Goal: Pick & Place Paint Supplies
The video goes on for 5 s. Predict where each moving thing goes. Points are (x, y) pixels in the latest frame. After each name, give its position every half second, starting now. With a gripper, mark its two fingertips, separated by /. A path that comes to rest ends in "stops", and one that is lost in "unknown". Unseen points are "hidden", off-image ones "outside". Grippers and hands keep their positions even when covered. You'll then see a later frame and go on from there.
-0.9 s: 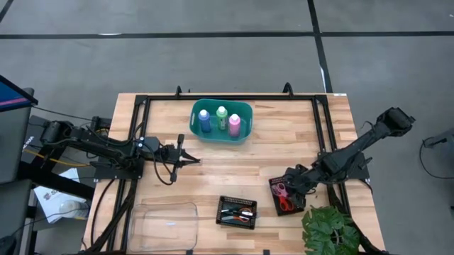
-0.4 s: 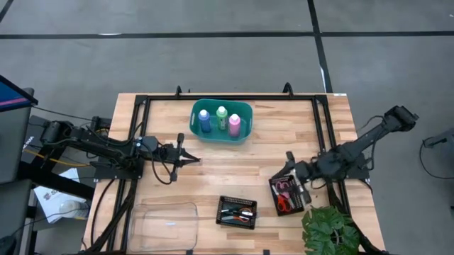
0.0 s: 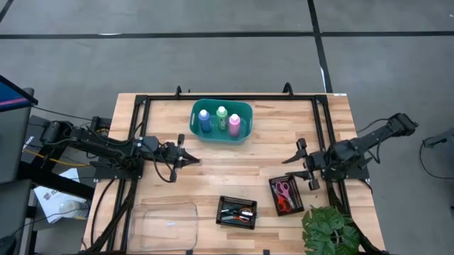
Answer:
robot's left gripper: (200, 162)/(200, 162) (199, 159)/(199, 159) (192, 153)/(192, 153) (179, 147)/(179, 148) stops
robot's right gripper: (285, 174)/(282, 164) (291, 166)/(290, 159) (291, 158)/(290, 153) (288, 154)/(288, 149) (287, 152)/(288, 147) (285, 145)/(286, 140) (284, 157)/(283, 152) (284, 155)/(284, 150) stops

